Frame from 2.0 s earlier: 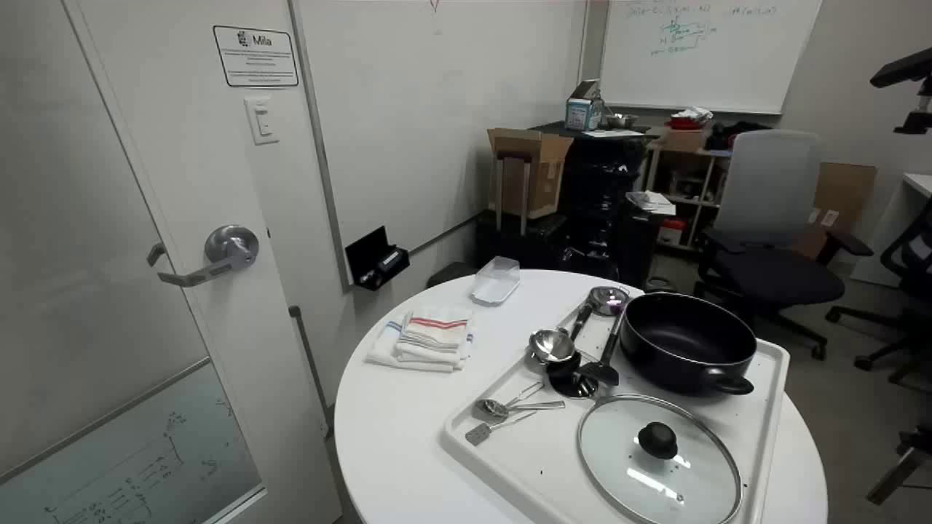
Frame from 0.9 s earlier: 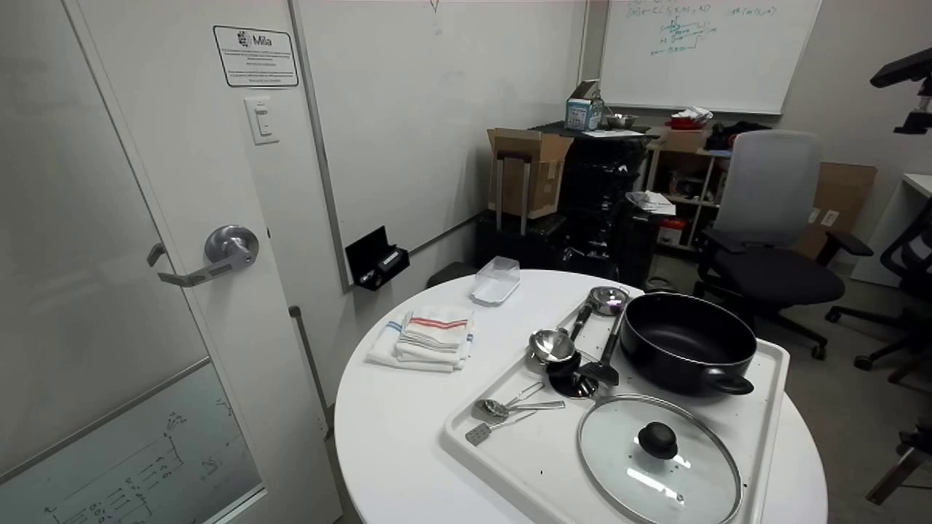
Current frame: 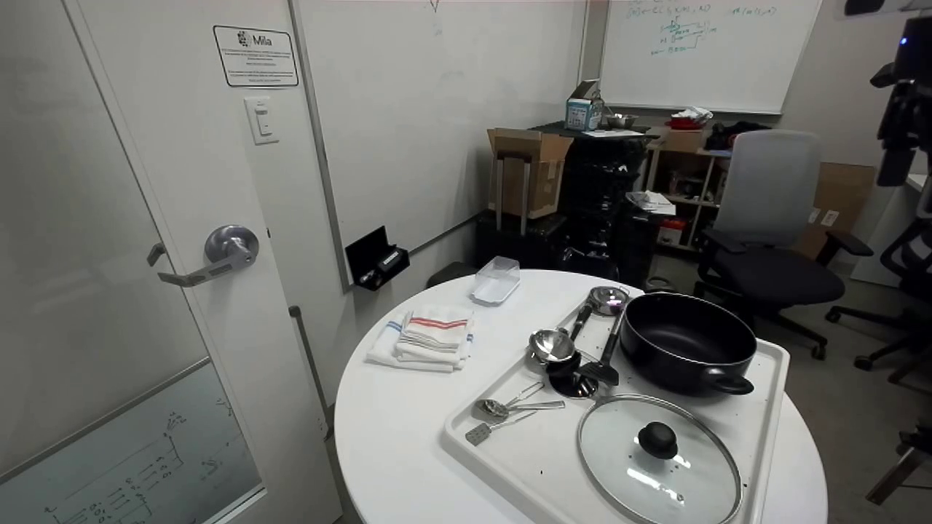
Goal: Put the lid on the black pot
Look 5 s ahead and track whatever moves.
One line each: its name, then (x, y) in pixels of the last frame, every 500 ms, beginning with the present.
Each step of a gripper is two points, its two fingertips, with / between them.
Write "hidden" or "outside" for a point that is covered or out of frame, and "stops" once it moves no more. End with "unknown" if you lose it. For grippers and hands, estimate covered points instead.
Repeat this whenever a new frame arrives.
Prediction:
gripper: (886, 183)/(923, 212) (825, 242)/(859, 280) (767, 300)/(799, 341) (724, 347)/(756, 389) (700, 385)/(732, 429) (679, 406)/(710, 451) (654, 418)/(683, 464) (648, 426)/(666, 455) (647, 426)/(662, 450) (643, 419)/(657, 444) (644, 412)/(659, 436)

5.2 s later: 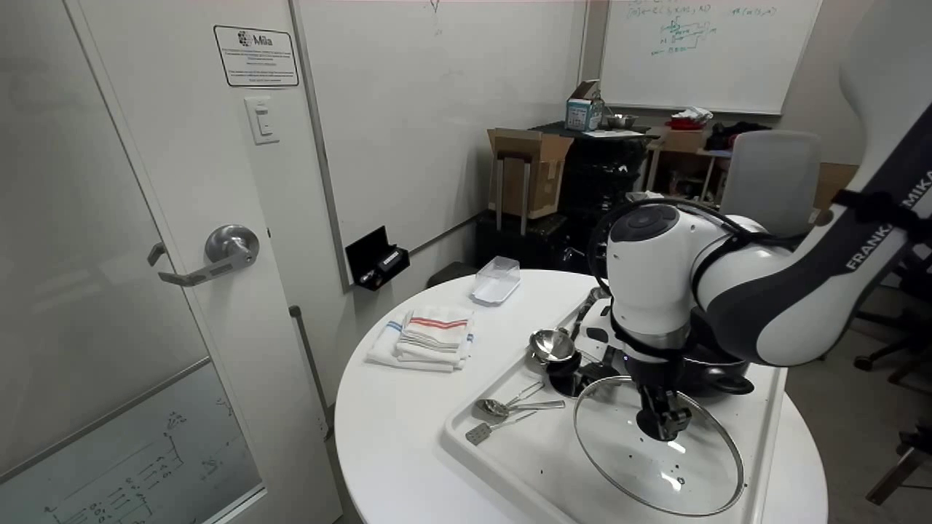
glass lid with black knob: (658, 444) (664, 426) (663, 393) (661, 358) (668, 318) (676, 306) (683, 303) (683, 306) (686, 311) (689, 315) (690, 319)
gripper: (647, 408)/(663, 433) (653, 389)/(670, 413) (650, 366)/(666, 390) (654, 325)/(665, 345) (664, 288)/(669, 304) (678, 277)/(677, 291) (686, 280)/(681, 291) (686, 284)/(678, 294) (687, 291)/(678, 301) (693, 295)/(683, 304) (694, 298)/(684, 308)

